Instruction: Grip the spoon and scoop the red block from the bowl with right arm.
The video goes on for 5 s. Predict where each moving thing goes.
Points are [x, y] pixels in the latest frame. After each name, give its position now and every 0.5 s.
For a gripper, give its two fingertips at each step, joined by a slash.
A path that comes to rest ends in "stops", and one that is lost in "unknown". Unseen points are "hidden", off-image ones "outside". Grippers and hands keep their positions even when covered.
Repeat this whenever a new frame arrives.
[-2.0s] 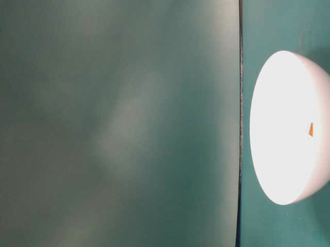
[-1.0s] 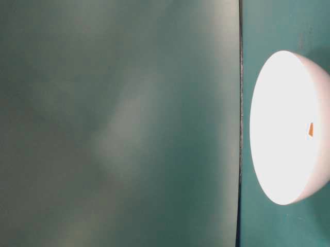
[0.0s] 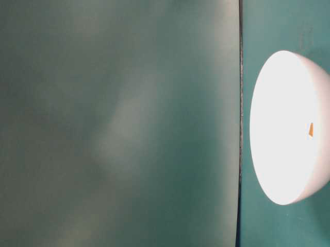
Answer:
red plastic spoon: hidden hidden hidden hidden hidden hidden hidden hidden hidden [130, 72] [174, 84]
robot's right gripper: outside outside outside outside outside outside outside outside outside outside [117, 26]/[143, 35]

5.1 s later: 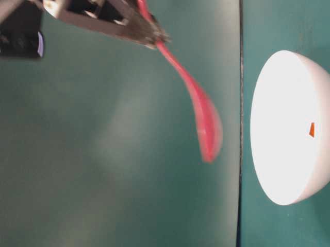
red plastic spoon: [190, 87] [244, 67] [270, 71] [279, 89] [280, 104] [277, 119] [280, 106] [271, 83] [266, 75] [275, 73] [271, 70]
red block: [314, 130] [314, 130] [314, 135] [315, 145] hidden [301, 178] [306, 157] [312, 120] [314, 111] [315, 123] [312, 123]
robot's right gripper: [140, 39]/[162, 46] [202, 48]/[206, 44] [242, 53]/[239, 50] [253, 84]/[248, 77] [259, 88]/[253, 83] [252, 105]/[245, 98] [255, 105]/[248, 98] [249, 67]/[245, 62] [238, 22]/[237, 23] [247, 62]/[242, 58] [234, 61]/[230, 57]

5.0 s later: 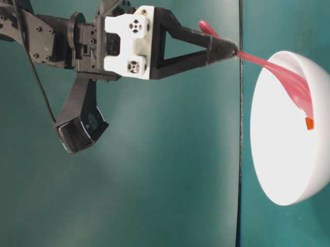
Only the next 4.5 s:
red plastic spoon: [270, 69] [273, 69] [280, 94] [284, 96] [280, 116] [274, 123] [255, 112] [219, 93] [178, 86] [162, 81]
red block: [312, 123] [314, 128] [316, 148] hidden [306, 176] [298, 176] [270, 159] [224, 136] [180, 128] [163, 124]
robot's right gripper: [234, 59]/[230, 55] [244, 60]/[237, 56] [253, 85]/[246, 78] [261, 90]/[253, 83] [256, 106]/[249, 98] [251, 121]/[246, 111] [230, 96]/[231, 85] [191, 55]/[200, 49] [145, 51]/[162, 47] [130, 47]/[149, 43]

